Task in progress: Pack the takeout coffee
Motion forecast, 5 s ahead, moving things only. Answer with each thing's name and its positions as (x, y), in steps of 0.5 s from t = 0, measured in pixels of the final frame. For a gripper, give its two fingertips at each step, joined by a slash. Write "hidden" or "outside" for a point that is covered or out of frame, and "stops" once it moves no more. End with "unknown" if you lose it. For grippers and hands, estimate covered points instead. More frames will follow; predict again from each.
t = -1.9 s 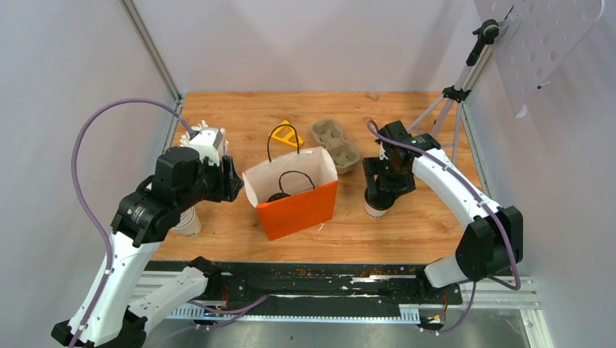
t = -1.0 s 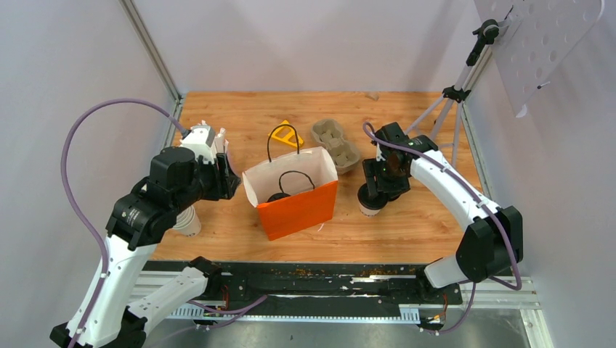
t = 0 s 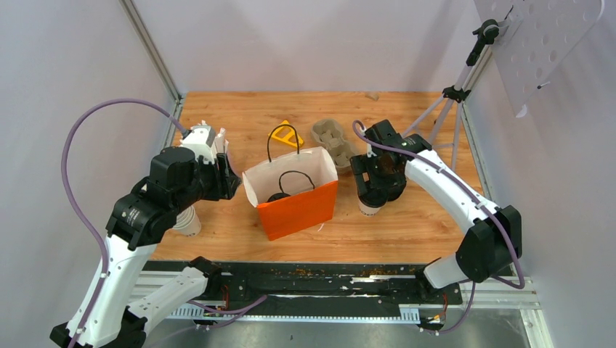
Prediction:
white coffee cup with black lid: (372, 200) (372, 200) (372, 200) (371, 192) (369, 170) (336, 134) (318, 163) hidden hidden hidden hidden
robot's left gripper: (224, 178)/(241, 179) (224, 178)/(241, 179) (224, 178)/(241, 179) (224, 178)/(241, 180) (228, 180)/(244, 181) (239, 185)/(251, 185) (254, 184)/(255, 184) (258, 174)/(263, 175) (244, 197)/(257, 199) (248, 203)/(257, 204) (254, 198)/(258, 199)
robot's right gripper: (360, 193)/(386, 187) (360, 193)/(386, 186) (361, 195)/(386, 188) (362, 194)/(385, 188) (365, 177)/(390, 171) (342, 136)/(370, 122) (320, 169)/(344, 151) (304, 198)/(325, 176) (303, 224)/(318, 198) (305, 226)/(316, 198) (298, 222)/(306, 193)

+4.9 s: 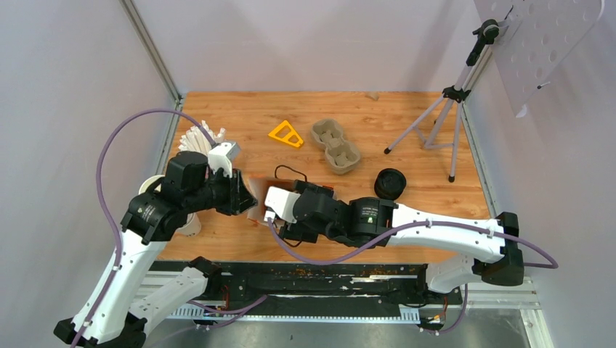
robot's left gripper: (253, 201)/(257, 202) (244, 196)/(255, 199) (234, 207)/(247, 210) (237, 205)/(250, 207) (248, 206)/(249, 207) (254, 214)/(254, 214) (258, 213)/(258, 213) stops
robot's right gripper: (299, 222)/(308, 194) (296, 223)/(303, 194) (302, 229)/(307, 200) (305, 227)/(310, 198) (307, 224)/(311, 196) (310, 228)/(312, 201) (313, 223)/(314, 197) (315, 222)/(316, 196) (316, 220)/(317, 193) stops

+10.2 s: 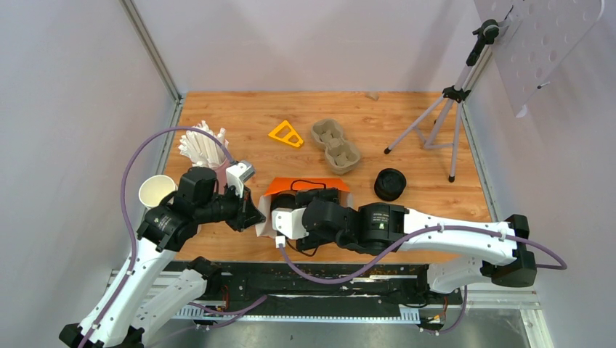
robot's right gripper: (315, 222)/(315, 193) (317, 220)/(318, 191) (325, 218)/(323, 191) stops

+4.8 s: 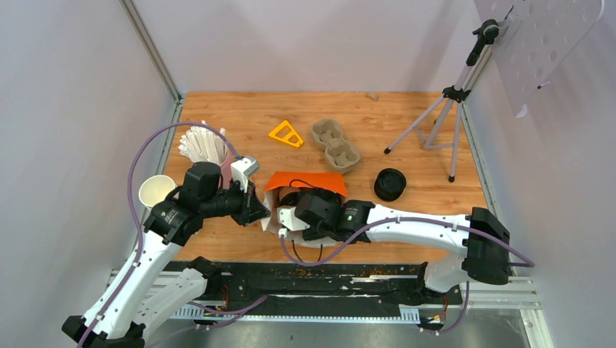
robot's right gripper: (326, 216)/(324, 191) (328, 213)/(327, 188) (326, 212)/(326, 188) (325, 211)/(325, 187) (325, 210)/(325, 186) (325, 211)/(326, 182) (328, 213)/(328, 183) (327, 212)/(328, 183) (313, 204)/(314, 194) (296, 202)/(297, 195) (291, 203)/(292, 197)

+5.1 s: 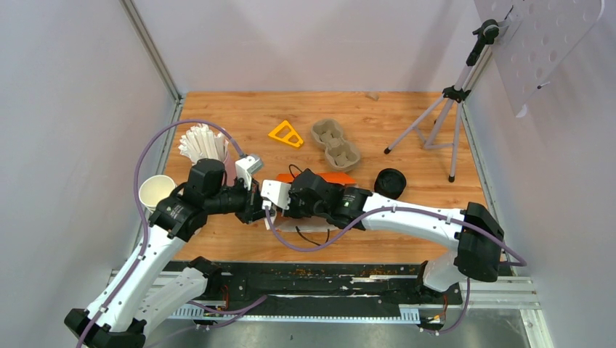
orange paper bag: (312, 202) (312, 201) (312, 201) (312, 201) (313, 200) (313, 199) (314, 196) (315, 189) (315, 185) (314, 183) (312, 180)
robot's left gripper: (274, 213)/(274, 213) (274, 212)/(274, 212) (274, 212)/(274, 212) (275, 212)/(275, 212) (275, 211)/(275, 211) (275, 209)/(275, 209) (275, 203)/(277, 203) (276, 197)/(276, 197) (276, 187)/(276, 187) (274, 187)/(278, 187) (255, 165)/(274, 167)
robot's right gripper: (290, 202)/(291, 196) (289, 199)/(290, 194) (287, 197)/(288, 192) (286, 196)/(288, 191) (290, 199)/(293, 191) (294, 200)/(297, 192) (296, 191)/(300, 181) (298, 183)/(303, 172) (299, 183)/(306, 170) (302, 163)/(315, 145) (300, 158)/(326, 133)

